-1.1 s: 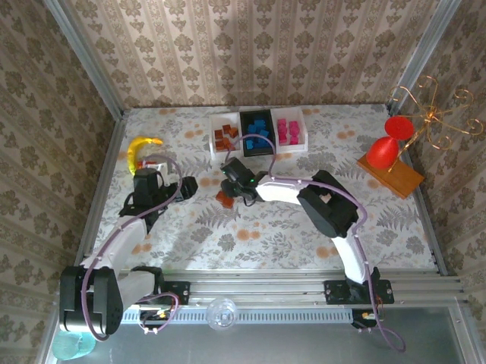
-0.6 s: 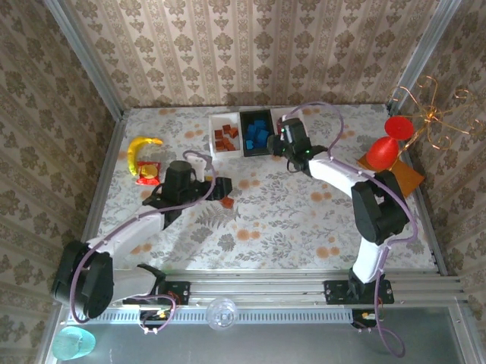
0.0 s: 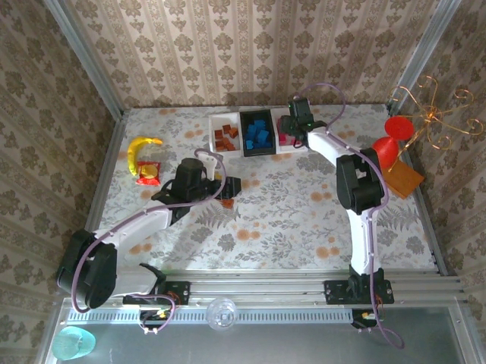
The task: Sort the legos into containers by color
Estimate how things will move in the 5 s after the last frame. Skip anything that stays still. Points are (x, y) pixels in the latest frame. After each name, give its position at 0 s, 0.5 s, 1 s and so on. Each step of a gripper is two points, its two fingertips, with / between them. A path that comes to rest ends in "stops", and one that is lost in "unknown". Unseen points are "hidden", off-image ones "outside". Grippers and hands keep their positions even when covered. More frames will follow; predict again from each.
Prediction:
orange lego block: (228, 202) (228, 202) (228, 202) hidden hidden hidden hidden hidden (232, 140) stops
robot's left gripper: (221, 177)/(240, 181) (194, 190)/(213, 189) (182, 197)/(201, 194) (183, 197)/(201, 194) (185, 196)/(203, 192) (193, 186)/(210, 184) (196, 184)/(213, 183) (205, 189)/(223, 189) (211, 194)/(229, 198) (217, 194)/(229, 198) (221, 189)/(228, 191)
robot's right gripper: (285, 123)/(299, 125) (251, 169)/(269, 163) (227, 212)/(241, 197) (224, 208)/(232, 197) (232, 206)/(237, 199) (227, 150)/(234, 147) (225, 131)/(234, 128) (233, 144)/(250, 137) (260, 181)/(280, 174) (257, 201)/(276, 191) (255, 200)/(275, 190)

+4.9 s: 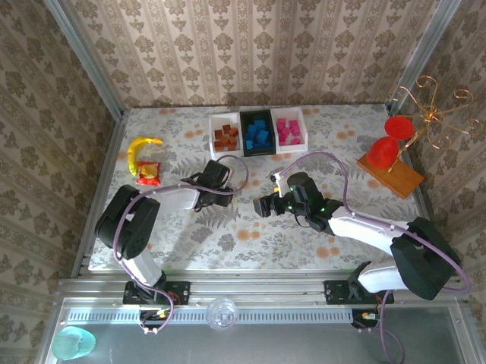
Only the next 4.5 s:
robot's left gripper: (221, 192)/(228, 195) (215, 148)/(223, 150) (216, 131)/(224, 132) (216, 120)/(230, 123) (196, 127)/(219, 131) (150, 167)/(178, 166) (145, 172)/(172, 171) stops
robot's right gripper: (255, 201)/(275, 190) (260, 195)/(280, 186) (265, 190)/(288, 183) (273, 189)/(298, 183) (291, 173)/(320, 168) (326, 174)/(355, 174) (327, 171)/(355, 171) stops

